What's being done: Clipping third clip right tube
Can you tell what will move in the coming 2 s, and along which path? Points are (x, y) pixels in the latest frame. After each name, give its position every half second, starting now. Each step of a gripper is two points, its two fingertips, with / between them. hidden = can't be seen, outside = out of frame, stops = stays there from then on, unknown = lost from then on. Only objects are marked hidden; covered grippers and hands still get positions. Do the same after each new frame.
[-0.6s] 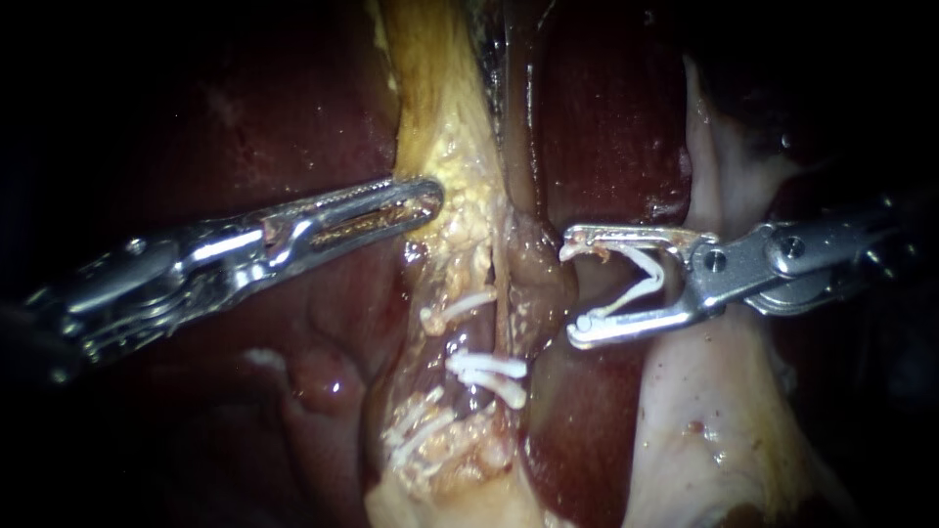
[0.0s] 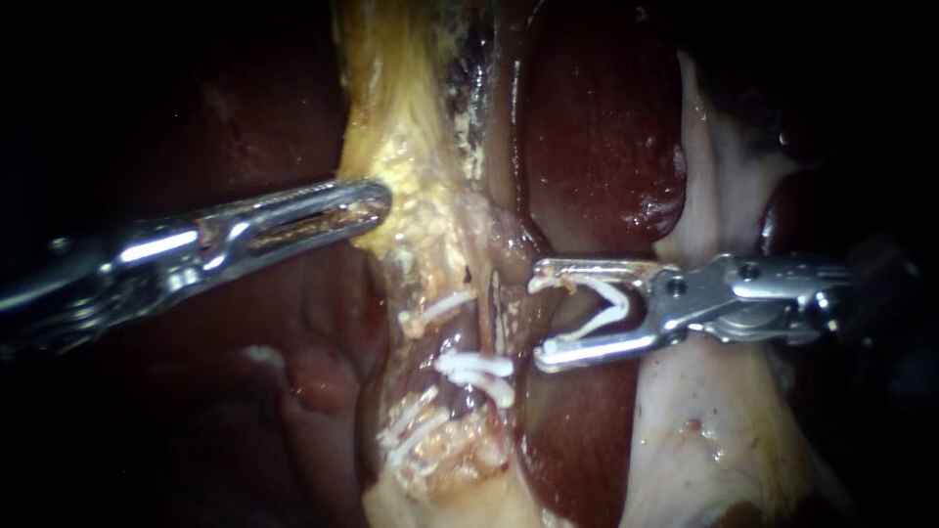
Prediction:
white surgical clip: (588, 311) (520, 318) (479, 325) (466, 326) (453, 309)
yellowish gallbladder: (406, 125) (379, 129) (366, 131) stops
left gripper: (390, 195)/(386, 210) (334, 194)/(330, 210) (318, 194)/(313, 210) (308, 187)/(304, 203) (308, 185)/(304, 201)
right gripper: (531, 276)/(537, 358) (471, 287)/(474, 360) (432, 298)/(437, 361) (416, 307)/(427, 359) (399, 295)/(411, 337)

